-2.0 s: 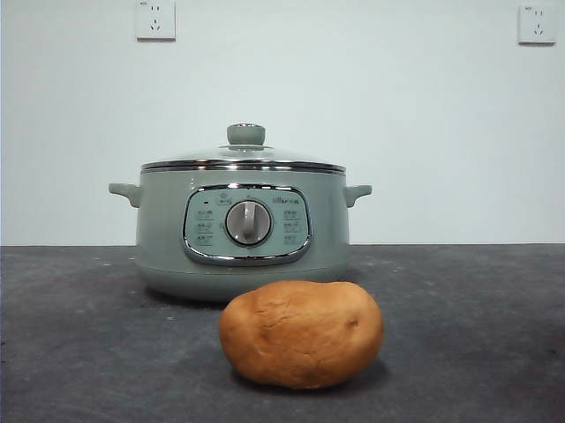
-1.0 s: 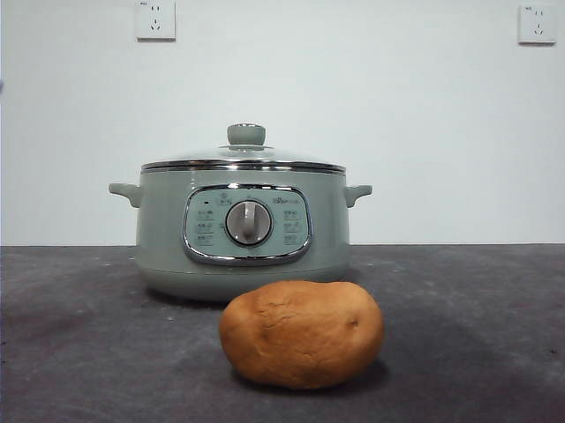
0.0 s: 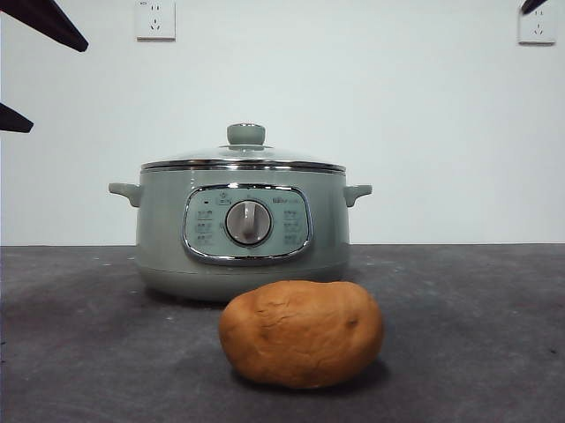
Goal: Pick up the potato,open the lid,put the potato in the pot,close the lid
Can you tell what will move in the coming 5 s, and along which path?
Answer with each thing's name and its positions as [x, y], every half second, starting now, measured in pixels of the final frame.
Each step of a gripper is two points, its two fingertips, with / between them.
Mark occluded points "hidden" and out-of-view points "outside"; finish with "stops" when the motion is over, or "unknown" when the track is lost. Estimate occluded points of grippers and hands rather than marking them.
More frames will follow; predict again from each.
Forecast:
brown potato: [301, 334] [301, 334] [301, 334] [303, 328] [309, 312] [368, 191] [408, 137] [414, 132] [414, 132] [415, 132] [398, 128]
glass pot lid with green knob: [244, 153] [244, 153] [244, 153] [244, 153] [244, 153] [244, 153] [244, 153] [244, 153] [244, 153] [244, 153] [236, 133]
left gripper: [31, 128]/[86, 48] [40, 119]/[90, 29] [33, 126]/[84, 35] [42, 121]/[92, 33] [64, 107]/[114, 27] [164, 85]/[217, 44] [215, 118]/[268, 102] [224, 134]/[278, 121] [226, 137]/[273, 127] [229, 142]/[261, 140] [222, 113]/[256, 112]
right gripper: [524, 11]/[563, 93] [419, 21]/[486, 108] [306, 195]/[377, 216] [261, 318]/[330, 285] [289, 319]/[343, 291] [342, 191]/[403, 179] [375, 130]/[445, 124] [380, 124]/[451, 119] [380, 124]/[451, 119] [379, 124]/[452, 119] [363, 120]/[437, 119]

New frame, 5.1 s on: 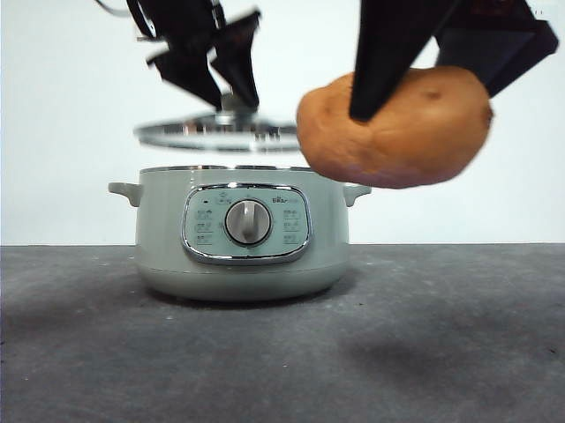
brown potato: [395, 127] [333, 74] hidden hidden hidden hidden hidden hidden hidden hidden hidden
glass pot lid with green knob: [235, 129] [172, 84] [119, 90] [88, 91] [84, 92] [96, 93] [149, 90] [207, 109] [231, 145] [244, 152] [245, 153]
left gripper: [221, 108]/[255, 107] [162, 60]/[196, 64] [109, 67]/[144, 71] [77, 69]/[113, 74] [73, 70]/[110, 74] [85, 69]/[122, 73] [136, 61]/[173, 65] [193, 80]/[230, 84] [217, 125]/[252, 127] [229, 142]/[262, 140] [226, 142]/[266, 136]
right gripper: [360, 119]/[434, 119] [300, 64]/[373, 79] [257, 111]/[315, 123] [235, 186]/[287, 190] [213, 195]/[275, 203] [200, 127]/[278, 142] [210, 60]/[290, 78] outside outside outside outside

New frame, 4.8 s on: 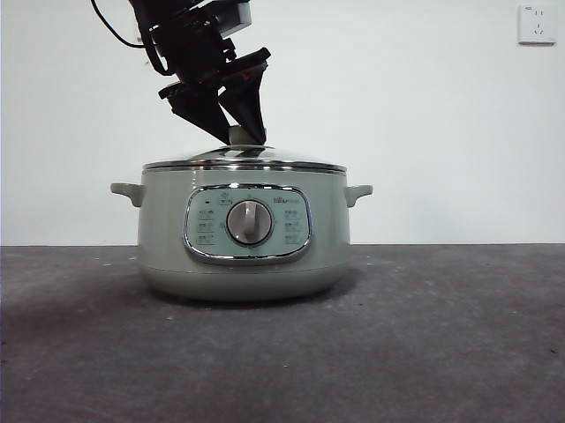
left gripper: [230, 145]/[263, 143] [219, 137]/[269, 126] [161, 45]/[215, 11] outside outside outside outside outside outside outside outside

